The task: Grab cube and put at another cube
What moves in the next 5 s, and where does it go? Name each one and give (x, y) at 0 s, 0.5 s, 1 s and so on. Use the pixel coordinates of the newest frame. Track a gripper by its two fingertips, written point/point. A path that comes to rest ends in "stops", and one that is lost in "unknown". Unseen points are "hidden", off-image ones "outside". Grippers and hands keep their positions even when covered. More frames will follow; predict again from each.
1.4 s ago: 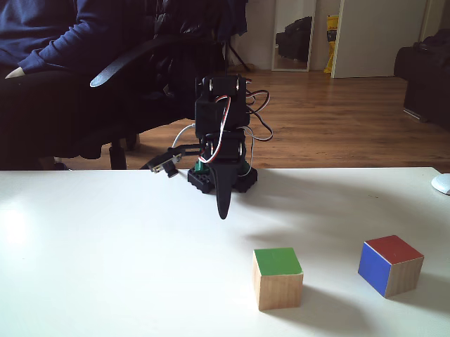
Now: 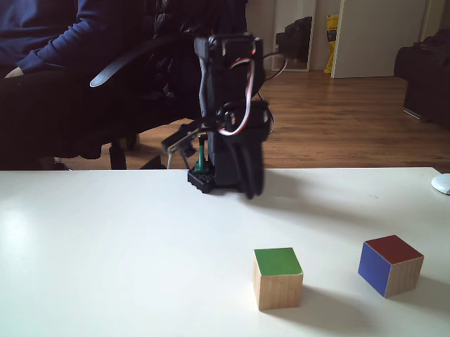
wooden cube with green top: (278, 278) (278, 278) (278, 278) (278, 278) (269, 277) (321, 229) (378, 208) (393, 222) (394, 227) (396, 231) (396, 232)
black robot gripper: (258, 195)/(250, 198) (270, 234)/(258, 221) (281, 272)/(267, 243) (291, 299)/(275, 264) (279, 298)/(269, 267) (340, 240)/(317, 216) (401, 215)/(366, 196) (418, 231)/(380, 208) (421, 241)/(382, 214) (424, 251)/(384, 219) (430, 246)/(385, 214)

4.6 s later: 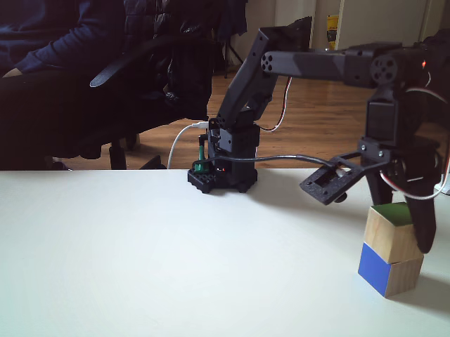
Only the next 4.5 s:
black robot gripper: (425, 253)/(385, 220) (432, 244)/(385, 212) (435, 200)/(386, 185) (352, 171)/(328, 174) (291, 176)/(285, 182) (274, 193)/(270, 195) (257, 210)/(256, 208) (246, 217)/(246, 214) (241, 218)/(240, 214) (241, 218)/(240, 214)

